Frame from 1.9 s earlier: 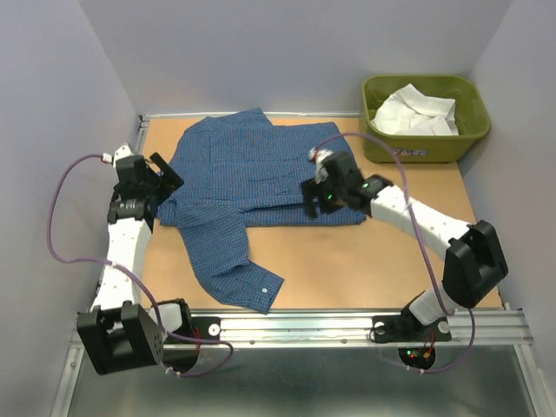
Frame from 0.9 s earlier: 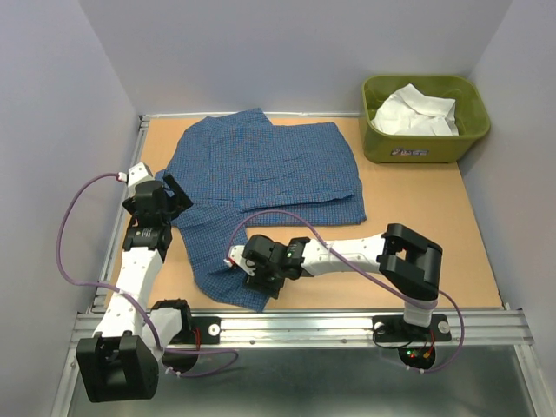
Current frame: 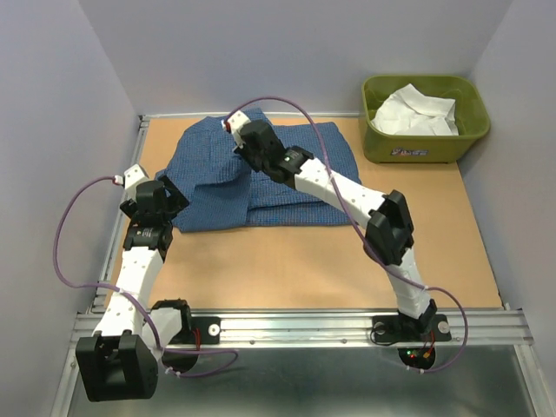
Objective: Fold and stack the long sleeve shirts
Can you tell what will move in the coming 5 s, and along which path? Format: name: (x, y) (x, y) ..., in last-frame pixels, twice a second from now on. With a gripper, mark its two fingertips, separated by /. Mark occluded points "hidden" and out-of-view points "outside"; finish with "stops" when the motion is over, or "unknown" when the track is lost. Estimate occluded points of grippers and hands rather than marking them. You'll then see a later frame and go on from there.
robot's left gripper: (152, 213)/(176, 196) (159, 214)/(183, 199) (163, 215)/(188, 201) (173, 216)/(186, 207) (181, 212)/(184, 208) (177, 215)/(180, 212) (178, 215)/(181, 212) (178, 215)/(181, 212) (177, 215)/(181, 210) (176, 188)/(189, 175) (201, 180)/(217, 171)
robot's right gripper: (254, 153)/(254, 153) (253, 103)/(253, 103) (250, 87)/(250, 87) (247, 136)/(247, 136) (258, 148)/(258, 148) (281, 169)/(281, 169) (303, 179)/(303, 179) (314, 188)/(314, 188) (319, 196)/(331, 185) (295, 176)/(315, 166) (314, 202)/(332, 198)

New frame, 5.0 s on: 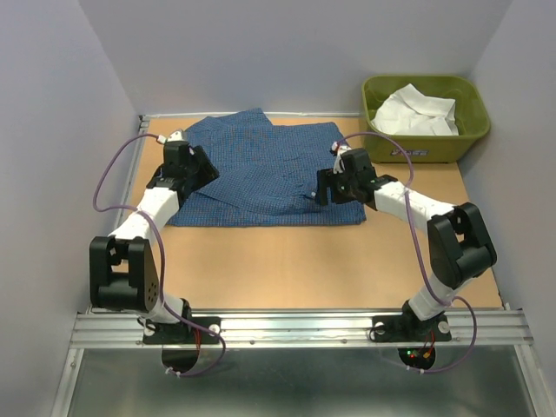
robot's left gripper: (202, 180)/(217, 172) (190, 191)/(212, 183) (184, 189)/(208, 181) (183, 189)/(208, 180) (187, 184)/(212, 175) (214, 174)/(222, 170) (211, 185)/(217, 181) (199, 174)/(212, 164) (189, 207)/(197, 196) (188, 210)/(196, 198) (188, 214)/(196, 202)
robot's right gripper: (314, 200)/(333, 196) (308, 208)/(318, 204) (312, 208)/(312, 208) (314, 204)/(314, 204) (305, 194)/(319, 193) (280, 187)/(291, 190) (300, 206)/(310, 210) (312, 182)/(322, 184) (332, 180)/(343, 185) (338, 174)/(348, 179) (328, 213)/(335, 219)

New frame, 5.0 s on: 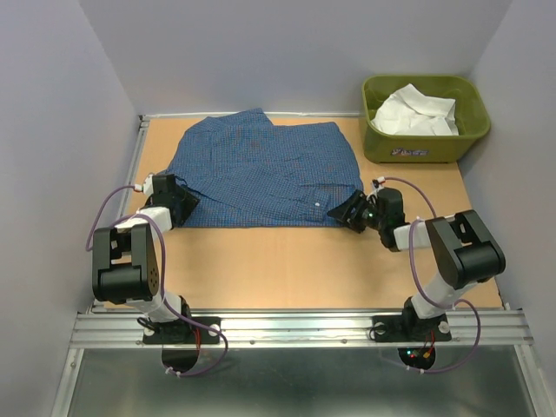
blue checked long sleeve shirt: (264, 174) (264, 174) (264, 174) (264, 174) (264, 174) (261, 175) (259, 176) (259, 176) (259, 176) (268, 200) (268, 205)
robot's left gripper: (188, 214)/(196, 202) (187, 213)/(195, 202) (179, 210)/(193, 193) (178, 194)/(196, 183) (171, 213)/(181, 205) (164, 220)/(175, 210) (168, 215)/(187, 200) (191, 202)/(213, 192) (196, 219)/(218, 210) (203, 245)/(225, 235) (209, 215)/(225, 206)
robot's right gripper: (328, 213)/(335, 219) (359, 208)/(365, 216) (360, 198)/(370, 205) (323, 196)/(338, 197) (322, 199)/(338, 199) (329, 206)/(346, 206) (321, 195)/(339, 194) (305, 207)/(314, 204) (318, 215)/(323, 213) (327, 248)/(333, 246) (304, 214)/(313, 212)

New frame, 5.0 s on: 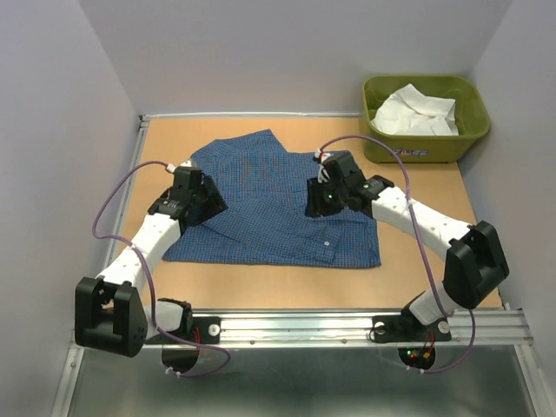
blue checked long sleeve shirt: (268, 205) (268, 205) (268, 205) (268, 204) (268, 204) (268, 204) (268, 204) (268, 207) (271, 220) (275, 228) (275, 228)
robot's left gripper: (209, 214)/(225, 206) (199, 208)/(206, 203) (196, 219)/(202, 214) (196, 219)/(201, 213) (195, 219)/(201, 214) (192, 218)/(201, 210) (201, 204)/(226, 192) (224, 227)/(251, 222) (224, 256)/(251, 249) (206, 217)/(232, 206) (176, 173)/(199, 164)
robot's right gripper: (304, 214)/(313, 212) (266, 207)/(274, 207) (238, 205)/(245, 206) (237, 204)/(244, 205) (256, 199)/(263, 201) (275, 193)/(285, 194) (302, 205)/(314, 203) (309, 230)/(322, 226) (317, 255)/(331, 251) (321, 240)/(336, 235) (329, 189)/(347, 186)

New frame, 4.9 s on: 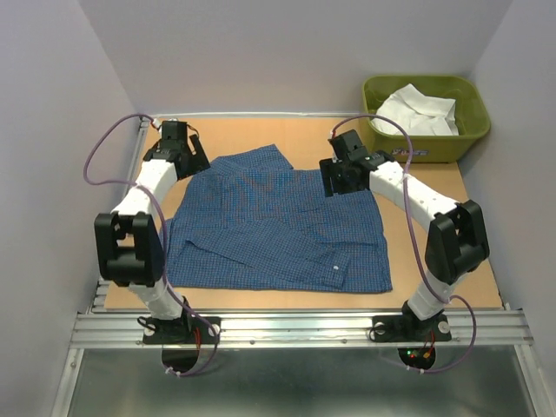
robot's left gripper: (177, 177)/(202, 167) (178, 179)/(198, 175) (188, 175)/(201, 173) (198, 175)/(198, 175) (189, 183)/(190, 183) (186, 186)/(186, 186) (184, 186)/(184, 186) (183, 186)/(183, 186) (181, 185)/(181, 185) (173, 169)/(174, 169) (169, 178)/(169, 178)
robot's right gripper: (328, 193)/(346, 189) (325, 186)/(343, 182) (322, 185)/(339, 181) (322, 186)/(340, 182) (331, 178)/(346, 173) (339, 170)/(353, 164) (336, 169)/(348, 164) (336, 168)/(344, 165) (340, 166)/(340, 166) (346, 156)/(346, 156) (352, 165)/(352, 165)

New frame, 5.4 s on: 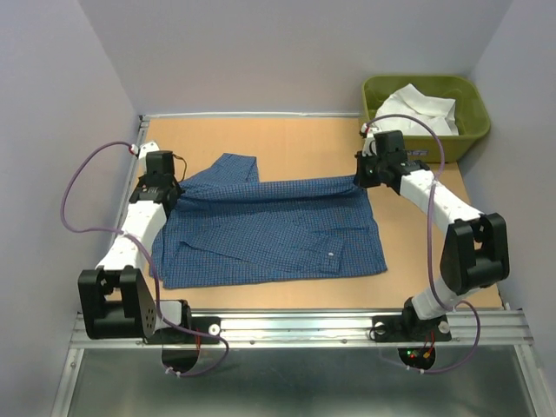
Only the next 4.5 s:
blue checked long sleeve shirt: (266, 230) (265, 236) (265, 240) (265, 242) (265, 242) (265, 242) (265, 242) (265, 242) (261, 237) (271, 248)
robot's left gripper: (167, 192)/(167, 192) (170, 214)/(171, 214) (171, 227)/(171, 226) (156, 226)/(177, 208) (172, 226)/(195, 212) (195, 186)/(219, 178) (207, 173)/(226, 168) (225, 175)/(225, 175) (223, 158)/(223, 158) (224, 238)/(224, 238)
robot's right gripper: (357, 180)/(357, 180) (362, 199)/(362, 199) (363, 220)/(366, 221) (351, 202)/(366, 205) (319, 204)/(333, 204) (306, 214)/(322, 211) (308, 219)/(325, 215) (311, 221)/(328, 217) (318, 213)/(336, 209) (314, 209)/(331, 205)

